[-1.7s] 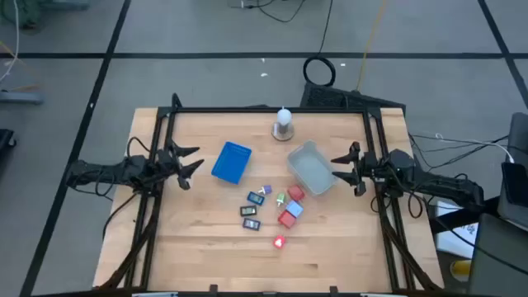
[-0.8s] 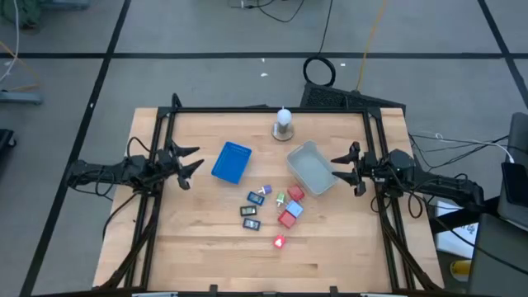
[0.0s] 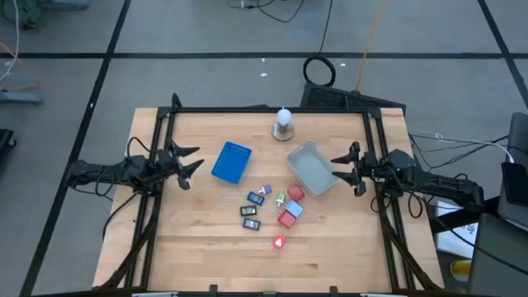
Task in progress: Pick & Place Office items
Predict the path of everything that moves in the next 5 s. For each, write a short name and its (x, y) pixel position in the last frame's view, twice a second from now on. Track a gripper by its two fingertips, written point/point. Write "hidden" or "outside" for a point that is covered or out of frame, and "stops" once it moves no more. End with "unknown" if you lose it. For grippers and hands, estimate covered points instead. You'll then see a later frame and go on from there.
robot's left gripper: (199, 148)/(204, 159) (199, 148)/(204, 159) (199, 148)/(204, 159) (199, 148)/(204, 159) (200, 149)/(204, 160) (203, 156)/(204, 164) (205, 161)/(206, 170) (203, 155)/(206, 165) (206, 165)/(206, 169) (207, 172)/(207, 173) (207, 178)/(207, 178)

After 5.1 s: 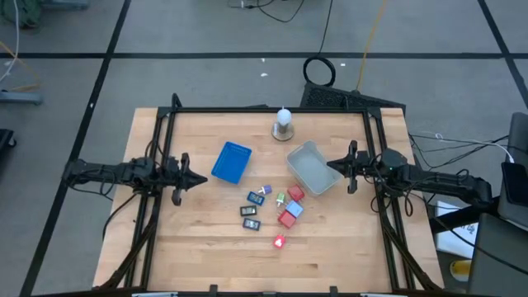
robot's right gripper: (327, 164)/(327, 164) (327, 162)/(327, 161) (317, 163)/(317, 161) (306, 197)/(305, 186) (290, 218)/(286, 202) (291, 224)/(282, 211) (289, 228)/(278, 215) (289, 226)/(278, 213) (289, 226)/(279, 213) (287, 228)/(278, 215) (286, 225)/(277, 211)

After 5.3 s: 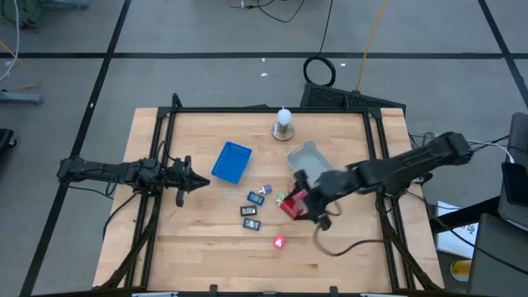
red square box: (291, 208) (326, 177) (329, 172) (332, 167) (328, 161) (317, 162) (314, 164) stops
robot's right gripper: (294, 217)/(286, 200) (326, 185)/(323, 165) (334, 173)/(335, 156) (328, 174)/(331, 158) (325, 168)/(328, 152) (312, 165)/(316, 151) (309, 170)/(312, 157) (312, 172)/(312, 159) (310, 173)/(311, 158) (309, 170)/(310, 153) (331, 165)/(330, 155)

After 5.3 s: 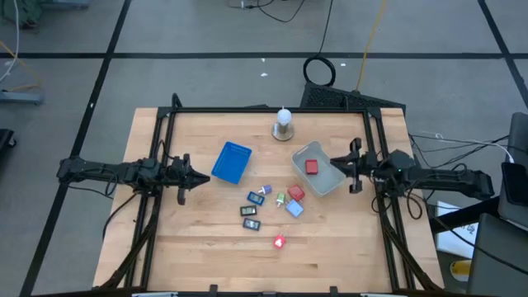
robot's left gripper: (210, 179)/(210, 180) (211, 179)/(211, 180) (221, 189)/(222, 190) (248, 193)/(249, 196) (257, 191)/(255, 205) (255, 187)/(251, 202) (256, 189)/(251, 204) (255, 189)/(250, 203) (257, 191)/(252, 205) (256, 193)/(254, 200) (254, 190)/(252, 198)

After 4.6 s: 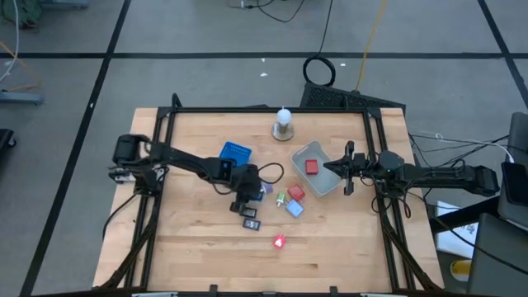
dark blue ink pad: (256, 196) (250, 195) (227, 186) (213, 171) (211, 168) (210, 154) (220, 155) (231, 160) stops
robot's left gripper: (256, 192)/(254, 199) (251, 189)/(248, 197) (229, 182)/(228, 191) (214, 165)/(216, 173) (213, 165)/(214, 172) (209, 152)/(213, 158) (219, 152)/(224, 158) (232, 157)/(236, 162) stops

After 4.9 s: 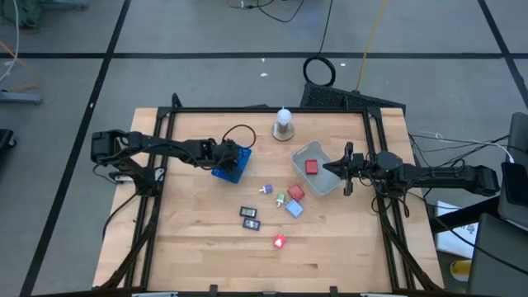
robot's left gripper: (230, 159)/(235, 165) (233, 157)/(238, 164) (231, 167)/(231, 171) (214, 170)/(214, 171) (212, 174)/(212, 174) stops
robot's right gripper: (323, 166)/(323, 166) (323, 166)/(323, 166) (323, 166)/(323, 166) (323, 166)/(323, 166) (323, 166)/(323, 166) (323, 167)/(323, 167) (323, 167)/(323, 167) (323, 167)/(323, 167) (323, 167)/(323, 167) (323, 171)/(323, 171) (310, 191)/(309, 182)

